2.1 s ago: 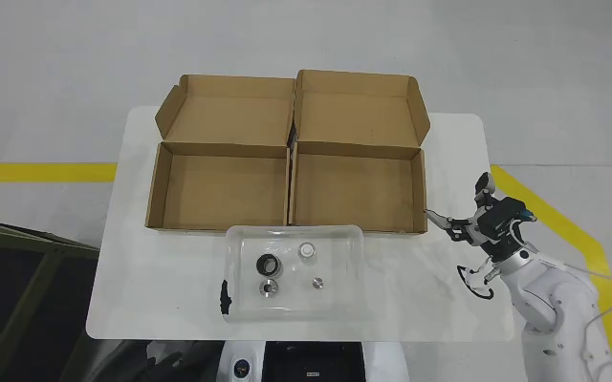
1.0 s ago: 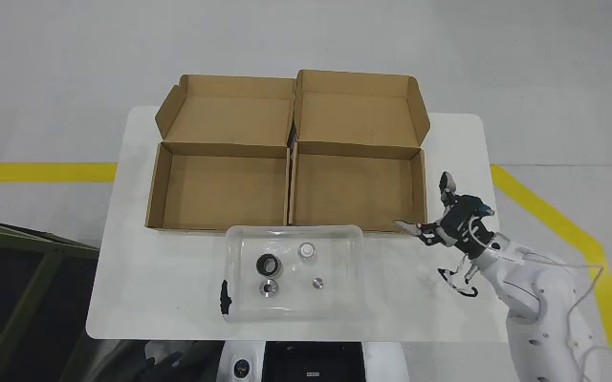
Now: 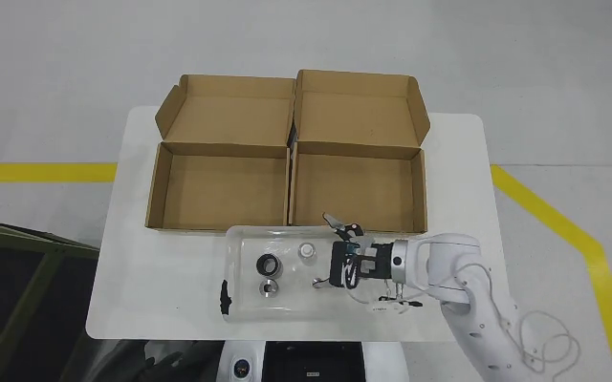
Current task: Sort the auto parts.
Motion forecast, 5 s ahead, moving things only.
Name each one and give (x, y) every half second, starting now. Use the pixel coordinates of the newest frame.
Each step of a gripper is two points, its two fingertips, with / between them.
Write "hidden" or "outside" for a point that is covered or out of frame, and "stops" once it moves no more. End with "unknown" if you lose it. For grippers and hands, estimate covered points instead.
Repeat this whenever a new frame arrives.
small white bottle: (307, 252) (307, 252) (307, 252) (307, 252) (306, 253) (303, 256) (301, 255) (316, 233) (334, 205) (334, 179) (326, 164)
robot's right gripper: (315, 289)/(323, 218) (302, 294)/(306, 225) (300, 298)/(301, 231) (300, 297)/(302, 231) (300, 277)/(303, 235) (296, 264)/(297, 246) (288, 272)/(287, 249) (320, 237)/(322, 213) (329, 214)/(333, 192) (324, 185)/(332, 167) (316, 169)/(324, 154)

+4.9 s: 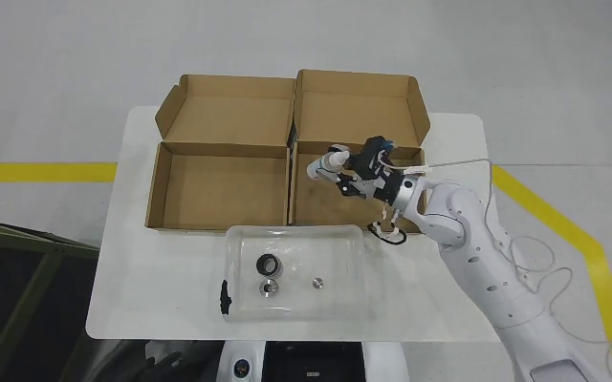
robot's right gripper: (318, 169)/(326, 154) (313, 167)/(321, 154) (310, 173)/(318, 160) (308, 188)/(334, 137) (312, 226)/(333, 160) (310, 281)/(319, 210) (312, 304)/(315, 236) (318, 305)/(318, 240) (320, 308)/(317, 247) (315, 304)/(312, 262) (313, 292)/(311, 275)

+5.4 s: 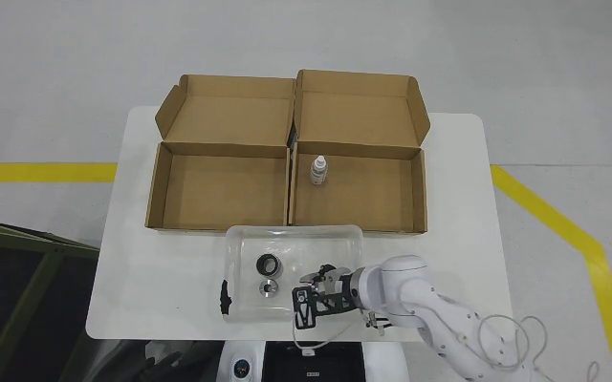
small silver metal plug: hidden hidden (324, 247) (347, 218) (351, 197) (344, 182) hidden hidden hidden (339, 180) (339, 180)
robot's right gripper: (307, 291)/(306, 283) (295, 293)/(294, 284) (325, 250)/(326, 241) (353, 220)/(355, 211) (349, 195)/(351, 186) (338, 178)/(341, 170) (334, 179)/(336, 173) (333, 183)/(335, 176) (328, 193)/(338, 164) (332, 204)/(350, 156) (304, 249)/(317, 189)

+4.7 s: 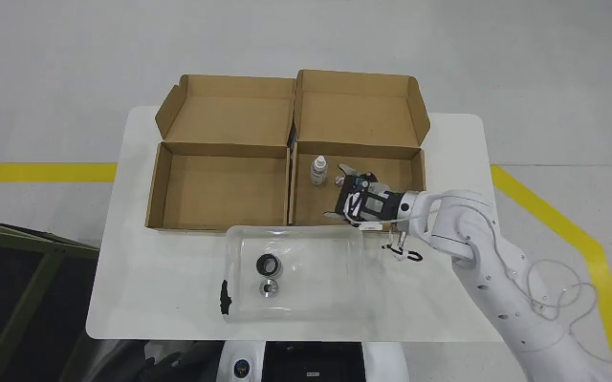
black cylindrical sleeve: (269, 265) (269, 265) (269, 265) (269, 265) (269, 265) (269, 265) hidden hidden (261, 259) (258, 256) (258, 241)
robot's right gripper: (324, 218)/(341, 168) (290, 268)/(300, 203) (270, 292)/(272, 228) (264, 298)/(262, 239) (262, 292)/(262, 241) (263, 278)/(264, 237) (264, 275)/(265, 239) (262, 273)/(262, 244) (254, 276)/(254, 246) (254, 274)/(253, 241) (252, 261)/(253, 226)

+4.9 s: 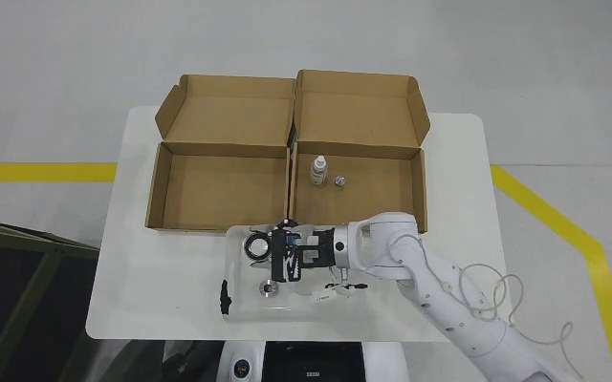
black cylindrical sleeve: (258, 246) (258, 222) (257, 188) (253, 178) hidden hidden hidden hidden (260, 176) stops
robot's right gripper: (252, 265)/(253, 230) (250, 239)/(254, 205) (248, 205)/(255, 175) (244, 190)/(252, 163) (246, 186)/(255, 161) (249, 186)/(258, 162) (246, 185)/(256, 158) (231, 202)/(241, 156) (237, 251)/(243, 189) (253, 293)/(251, 230) (264, 305)/(262, 247)

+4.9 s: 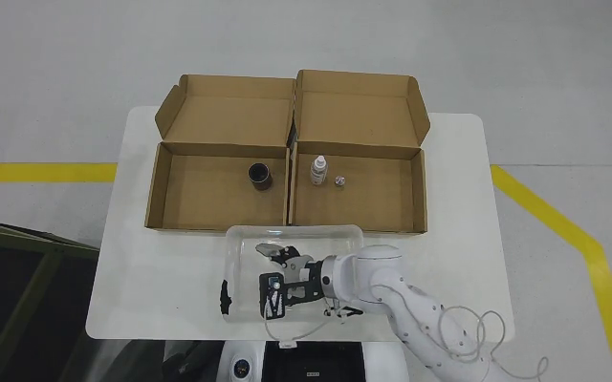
silver metal bushing: hidden hidden hidden (269, 287) (265, 283) (271, 264) (280, 242) (285, 221) (272, 208) (252, 202) (248, 197)
robot's right gripper: (263, 306)/(261, 246) (265, 307)/(262, 250) (269, 307)/(264, 256) (265, 297)/(261, 273) (256, 292)/(253, 275) (250, 281)/(248, 259) (266, 256)/(268, 232) (278, 234)/(282, 210) (265, 215)/(270, 192) (240, 212)/(244, 192) (237, 205)/(239, 187)

